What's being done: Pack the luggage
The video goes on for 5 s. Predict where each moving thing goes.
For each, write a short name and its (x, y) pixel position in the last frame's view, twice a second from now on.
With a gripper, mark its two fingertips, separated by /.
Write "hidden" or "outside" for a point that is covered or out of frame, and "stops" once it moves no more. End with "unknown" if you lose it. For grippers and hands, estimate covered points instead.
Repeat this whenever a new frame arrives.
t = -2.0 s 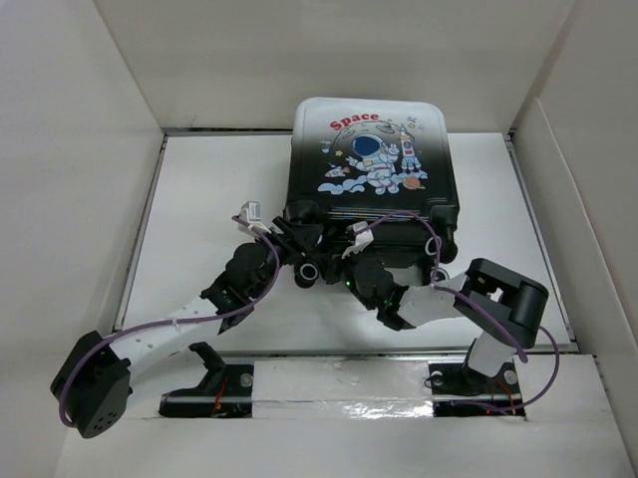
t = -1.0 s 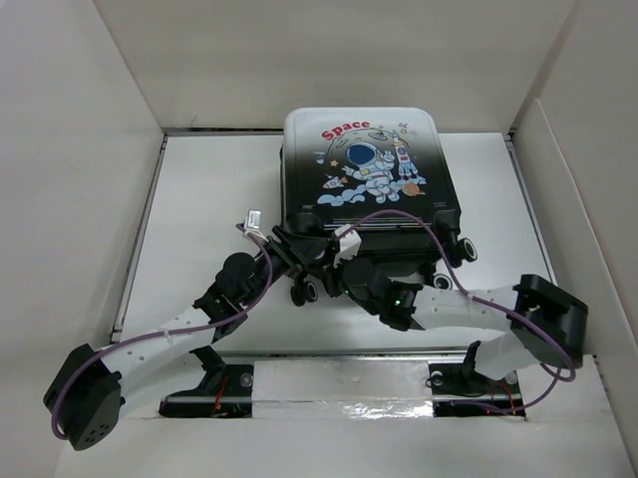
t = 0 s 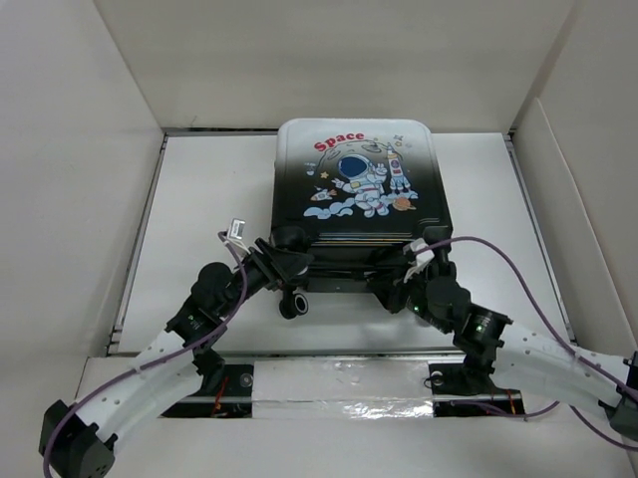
space-themed suitcase: (361, 209) (369, 195) (366, 201) (362, 202) (359, 203) (356, 202) (353, 202) (352, 202) (357, 200) stops
robot's left gripper: (303, 257)/(309, 253) (315, 241)/(322, 235) (311, 250)/(317, 245) (302, 249)/(308, 244) (303, 254)/(306, 248) (300, 254)/(301, 249) (291, 253)/(292, 247) (277, 261)/(287, 251) (272, 262)/(278, 257) (271, 254)/(278, 251) (278, 254)/(283, 251)
robot's right gripper: (368, 282)/(371, 280) (295, 265)/(298, 264) (273, 307)/(289, 287) (303, 301)/(325, 281) (289, 275)/(315, 259) (280, 268)/(304, 255) (273, 265)/(294, 253) (273, 262)/(291, 250) (296, 264)/(308, 253) (303, 255)/(314, 246) (278, 268)/(296, 249)

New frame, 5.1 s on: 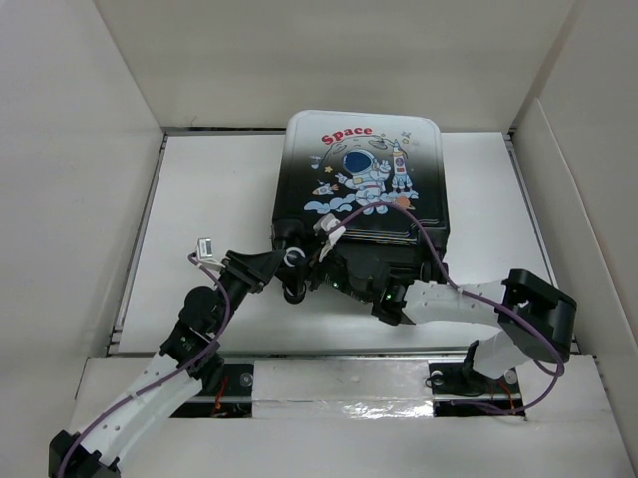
space-themed suitcase: (361, 199) (362, 199) (371, 197) (386, 188) stops
robot's left gripper: (279, 255)/(283, 251) (278, 259)/(282, 252) (277, 265)/(279, 263) (316, 300)/(324, 301) (321, 269)/(331, 269) (322, 263)/(330, 262) (326, 258)/(330, 257) (321, 254)/(321, 254) (316, 265)/(320, 265) (330, 266)/(340, 267) (328, 259)/(329, 259)
robot's right gripper: (274, 269)/(293, 249) (274, 257)/(292, 245) (299, 252)/(315, 241) (317, 245)/(333, 235) (312, 250)/(328, 239) (312, 251)/(326, 239) (311, 250)/(326, 238) (310, 251)/(324, 239) stops

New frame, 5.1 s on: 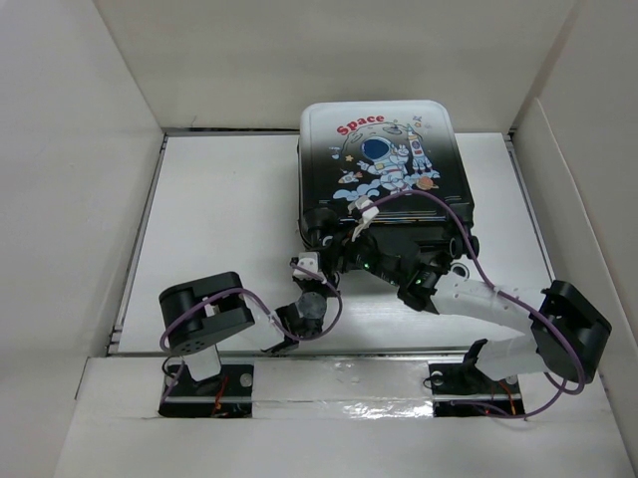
robot's left gripper: (326, 259)/(326, 259) (295, 265)/(295, 265) (326, 267)/(331, 268) (331, 261)/(333, 262) (322, 260)/(322, 260) (279, 253)/(279, 253) (320, 252)/(320, 252) (310, 268)/(310, 268) (321, 273)/(326, 274) (310, 262)/(313, 262) (312, 255)/(312, 255)
robot's right gripper: (307, 252)/(321, 240) (308, 256)/(322, 244) (308, 257)/(322, 244) (308, 257)/(322, 245) (308, 257)/(322, 244) (314, 267)/(327, 254) (313, 265)/(326, 251) (299, 261)/(312, 247) (293, 258)/(306, 244) (295, 257)/(307, 243) (297, 253)/(309, 239)

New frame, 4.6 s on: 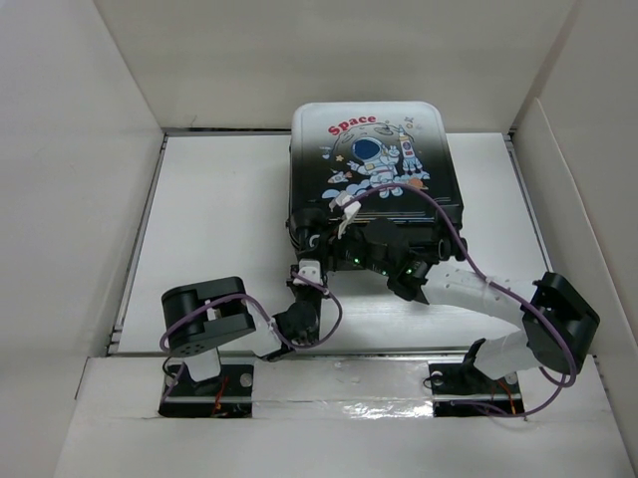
space-themed suitcase: (375, 188) (374, 190) (374, 192) (361, 195) (358, 195) (356, 192) (361, 190) (368, 188) (373, 187) stops
robot's left gripper: (311, 259)/(314, 259) (311, 254)/(311, 254) (307, 264)/(307, 264) (272, 255)/(272, 255) (262, 251)/(262, 251) (264, 249)/(264, 249) (277, 244)/(277, 244) (285, 244)/(285, 244) (301, 249)/(304, 250) (301, 247)/(302, 247) (296, 247)/(296, 247)
robot's right gripper: (296, 255)/(309, 241) (297, 252)/(309, 239) (304, 263)/(317, 249) (335, 262)/(335, 262) (307, 280)/(324, 259) (274, 265)/(290, 246) (285, 264)/(304, 247) (294, 258)/(314, 247) (300, 264)/(318, 255) (295, 254)/(313, 247) (300, 246)/(312, 244)

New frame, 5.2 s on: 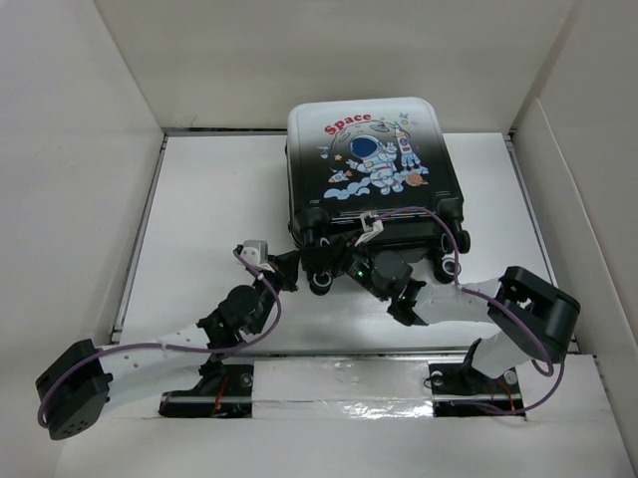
robot's left gripper: (295, 250)/(295, 250) (300, 254)/(305, 255) (306, 250)/(306, 250) (283, 239)/(283, 239) (318, 266)/(321, 267) (323, 268)/(327, 270) (319, 264)/(319, 264) (292, 254)/(292, 254) (322, 278)/(329, 281) (326, 269)/(327, 269) (322, 266)/(322, 266)
robot's right gripper: (302, 246)/(314, 244) (306, 248)/(319, 244) (308, 246)/(322, 241) (323, 258)/(337, 251) (327, 262)/(342, 254) stops

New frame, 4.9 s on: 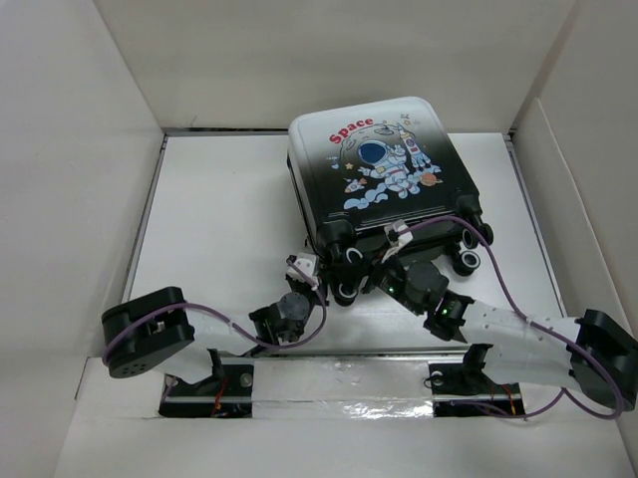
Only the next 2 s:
space-themed suitcase: (384, 190) (381, 194) (375, 197) (364, 201) (349, 207)
robot's left gripper: (324, 266)/(324, 266) (314, 265)/(314, 265) (297, 254)/(297, 254) (237, 232)/(261, 219) (206, 220)/(224, 205)
robot's right gripper: (330, 266)/(344, 258) (331, 268)/(345, 259) (332, 281)/(344, 270) (298, 282)/(312, 268) (269, 283)/(292, 247)

